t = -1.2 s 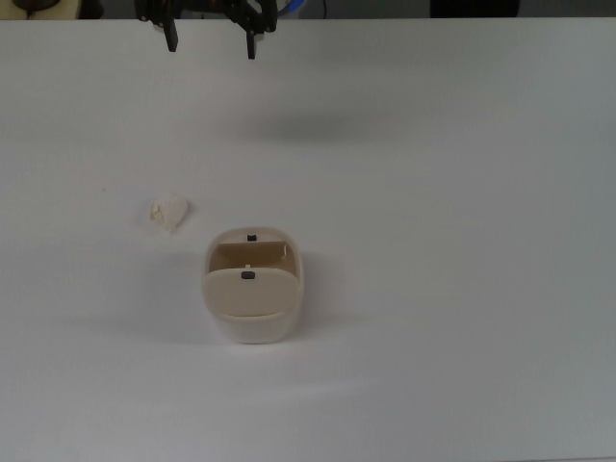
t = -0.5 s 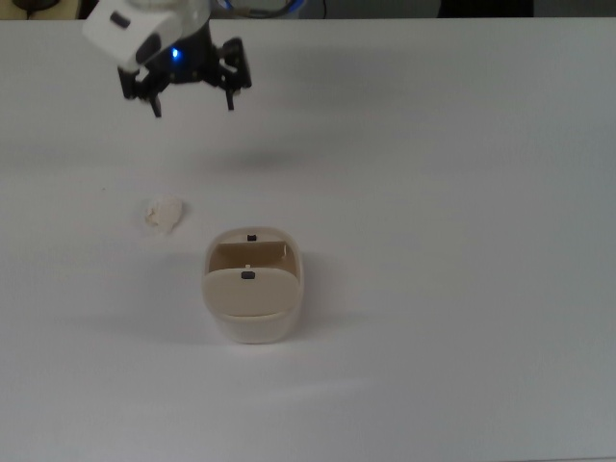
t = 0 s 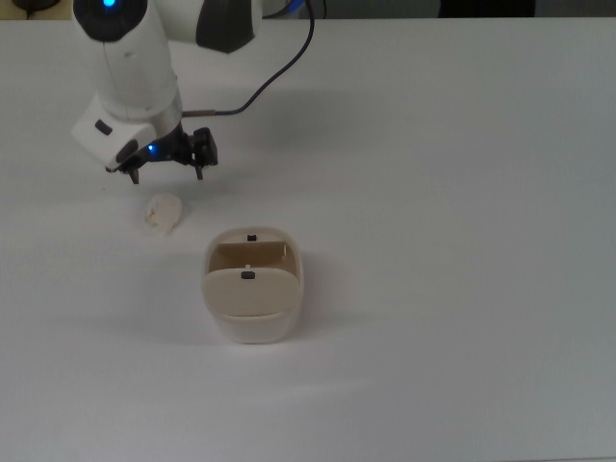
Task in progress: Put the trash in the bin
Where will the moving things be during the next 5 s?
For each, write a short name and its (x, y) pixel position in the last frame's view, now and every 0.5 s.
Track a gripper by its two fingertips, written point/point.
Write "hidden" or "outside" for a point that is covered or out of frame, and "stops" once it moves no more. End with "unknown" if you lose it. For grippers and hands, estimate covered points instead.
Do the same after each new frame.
crumpled white paper: (164, 213) (161, 214) (153, 212) (166, 206) (223, 223) hidden hidden hidden hidden hidden hidden
gripper: (140, 180)/(198, 176) (135, 209)/(189, 206) (142, 212)/(169, 211) (135, 194)/(163, 193) (217, 224)/(247, 220) (209, 252)/(267, 245) (194, 207)/(263, 199) (180, 118)/(250, 112) (169, 41)/(245, 46) (203, 37)/(279, 39) (196, 38)/(271, 40)

